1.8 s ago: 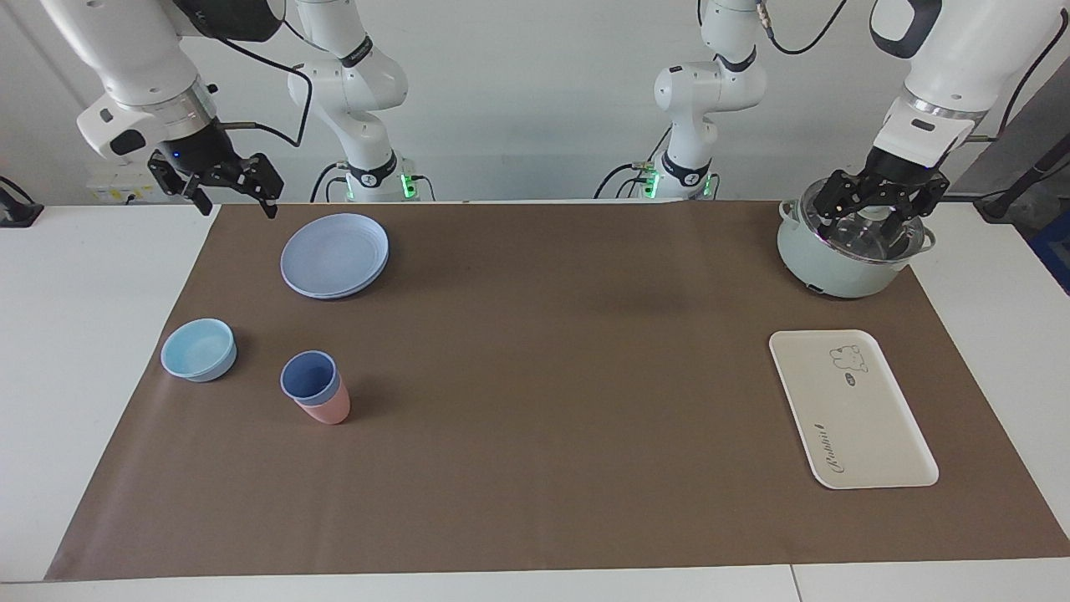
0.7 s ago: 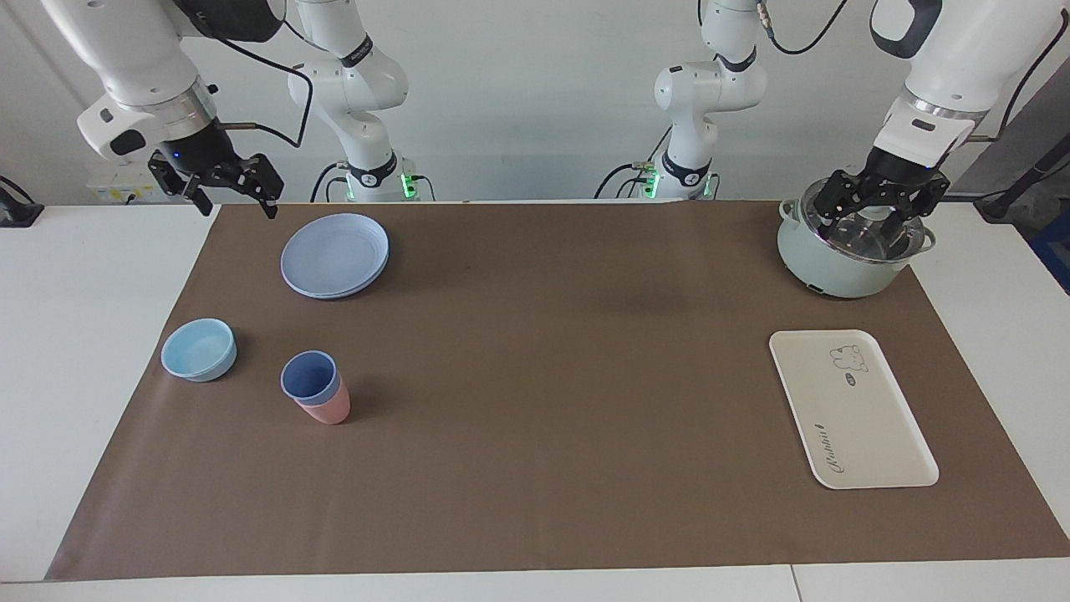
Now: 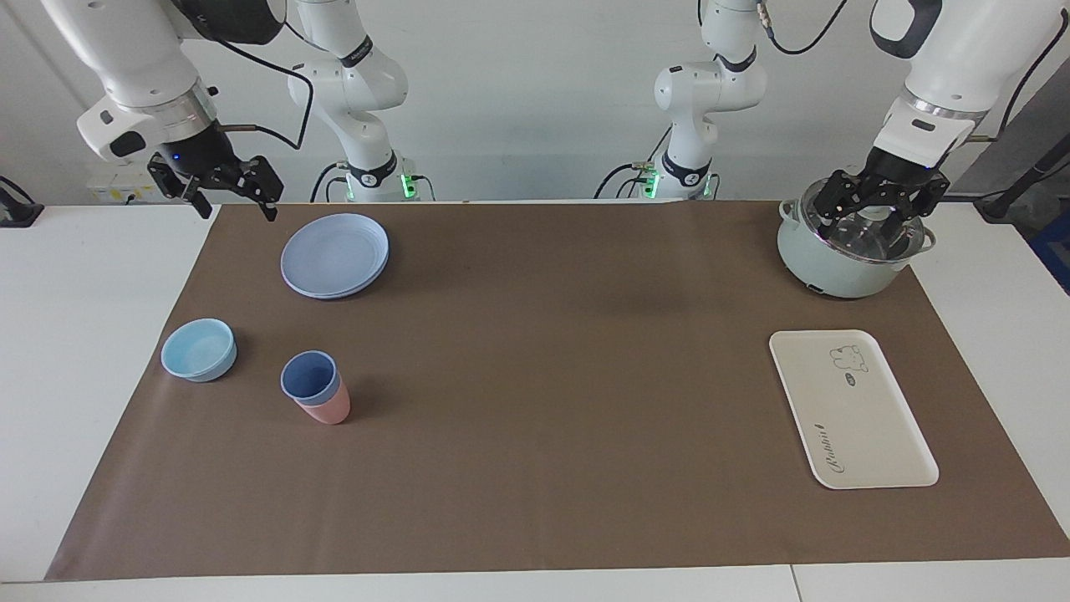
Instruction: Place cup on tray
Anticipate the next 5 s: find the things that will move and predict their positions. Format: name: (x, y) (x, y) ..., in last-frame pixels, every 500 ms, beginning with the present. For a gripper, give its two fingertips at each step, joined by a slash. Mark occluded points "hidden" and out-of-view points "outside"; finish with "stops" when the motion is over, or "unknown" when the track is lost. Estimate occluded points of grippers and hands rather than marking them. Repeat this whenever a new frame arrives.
blue cup: (314, 385) (314, 385) (314, 385) (314, 385) (314, 385) (314, 385) (314, 385) (315, 386) (317, 386) (326, 383) (342, 379)
pink cup: (319, 395) (319, 395) (319, 395) (319, 395) (319, 395) (319, 395) (320, 395) (322, 396) (324, 396) (331, 392) (348, 384)
robot's right gripper: (203, 228)/(267, 225) (167, 281)/(229, 253) (188, 351)/(234, 311) (243, 392)/(279, 350) (281, 406)/(312, 363) (298, 412)/(329, 368) (299, 416)/(331, 373) (308, 419)/(340, 376) (313, 418)/(344, 375) (324, 419)/(353, 379) (318, 421)/(348, 384)

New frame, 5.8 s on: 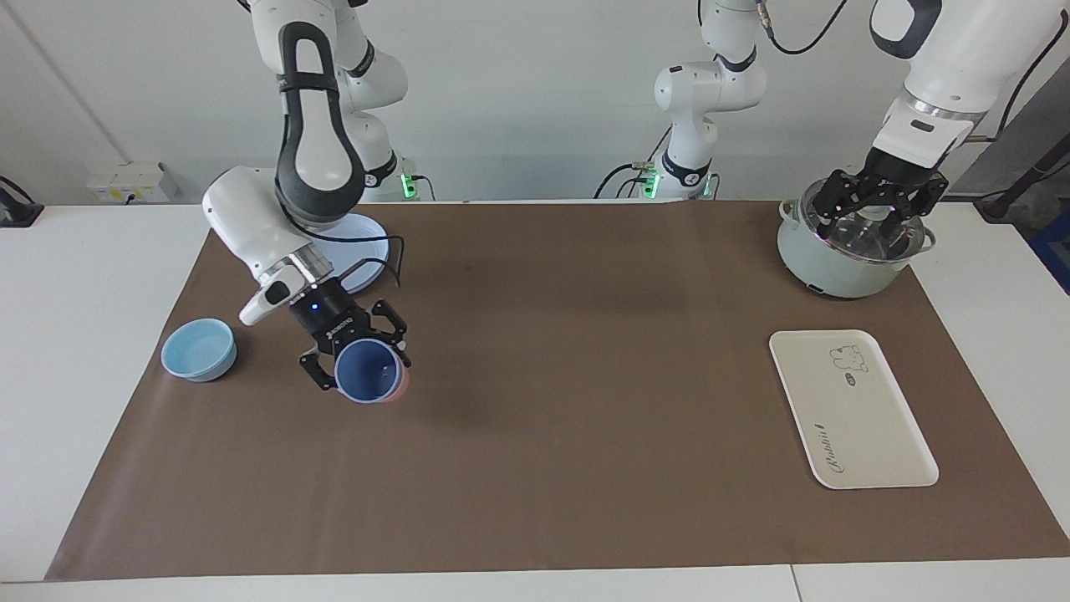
blue cup: (369, 371) (411, 359) (457, 344) (496, 329) (514, 321) (515, 321) (513, 321) (519, 323) (586, 348) (744, 385) (877, 389)
pink cup: (376, 371) (410, 357) (453, 340) (491, 326) (508, 318) (508, 318) (505, 318) (503, 319) (502, 319) (486, 330) (445, 351)
robot's left gripper: (826, 234)/(884, 233) (811, 236)/(864, 235) (744, 307)/(778, 297) (637, 363)/(663, 350) (550, 351)/(576, 344) (526, 330)/(553, 326) (531, 324)/(537, 323) (534, 323)/(537, 323) (595, 340)/(598, 340) (781, 386)/(783, 384) (921, 390)/(924, 388)
robot's right gripper: (369, 399)/(411, 368) (397, 381)/(442, 356) (434, 364)/(481, 344) (467, 344)/(512, 330) (481, 334)/(525, 322) (482, 333)/(525, 321) (477, 336)/(521, 324) (477, 336)/(521, 324) (478, 337)/(522, 325) (475, 341)/(520, 329) (427, 369)/(474, 353)

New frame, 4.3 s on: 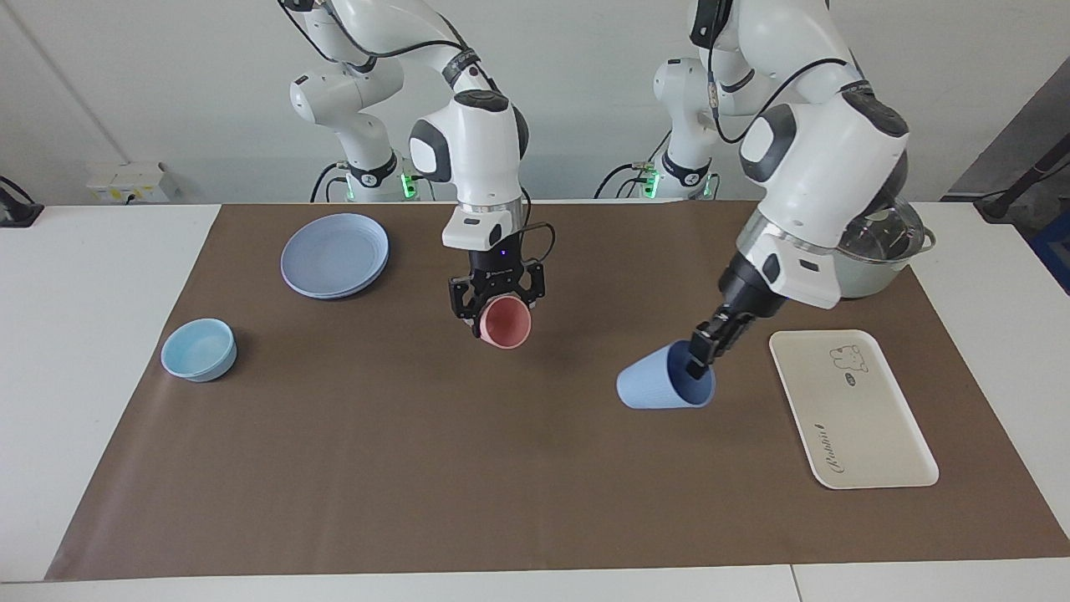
blue cup: (665, 376) (845, 396) (903, 374) (886, 383) stops
pink cup: (503, 319) (465, 342) (418, 360) (369, 371) (337, 383) (317, 391) stops
robot's left gripper: (696, 372)/(698, 371) (877, 393)/(879, 391) (931, 371)/(934, 370) (911, 383)/(914, 382) (909, 388)/(934, 382) (903, 370)/(946, 365) (861, 330)/(911, 327) (838, 264)/(895, 262) (803, 241)/(862, 238) (815, 245)/(874, 241) (823, 251)/(882, 247)
robot's right gripper: (478, 337)/(523, 325) (441, 361)/(489, 349) (397, 382)/(445, 360) (347, 399)/(394, 370) (325, 411)/(366, 378) (312, 419)/(346, 383) (306, 424)/(337, 387) (311, 423)/(341, 385) (313, 421)/(342, 384) (309, 422)/(342, 380) (296, 411)/(333, 367)

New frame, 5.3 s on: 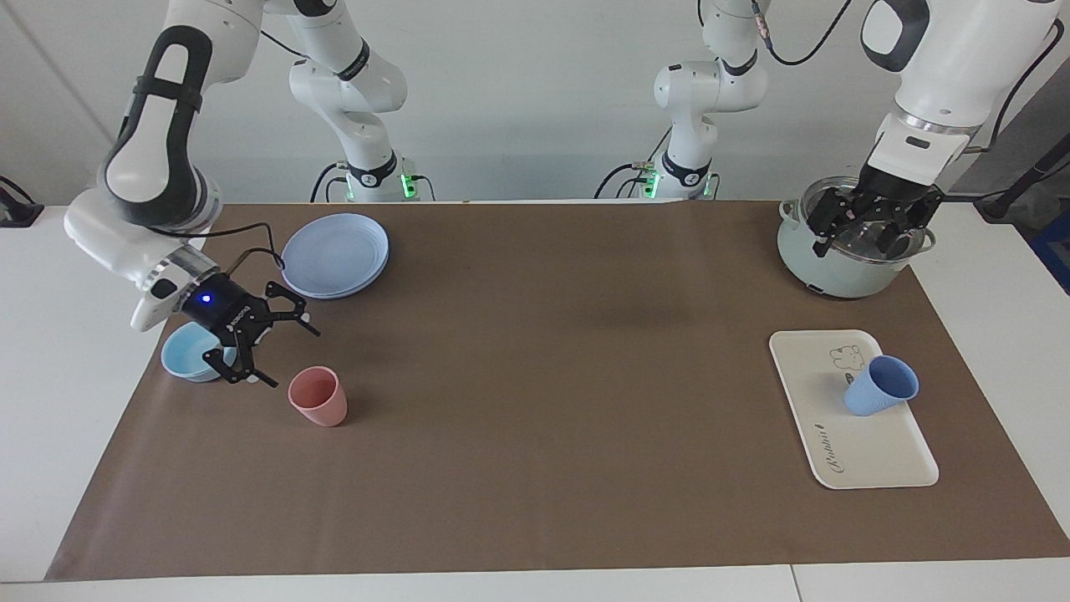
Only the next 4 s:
robot's left gripper: (823, 252)/(882, 247) (806, 251)/(862, 247) (808, 250)/(865, 246) (810, 252)/(867, 249) (800, 252)/(857, 250) (794, 245)/(850, 243) (796, 241)/(852, 238) (809, 241)/(863, 237) (809, 241)/(863, 237)
robot's right gripper: (279, 385)/(319, 338) (259, 352)/(314, 317) (250, 303)/(312, 289) (214, 225)/(274, 225) (211, 213)/(271, 214) stops

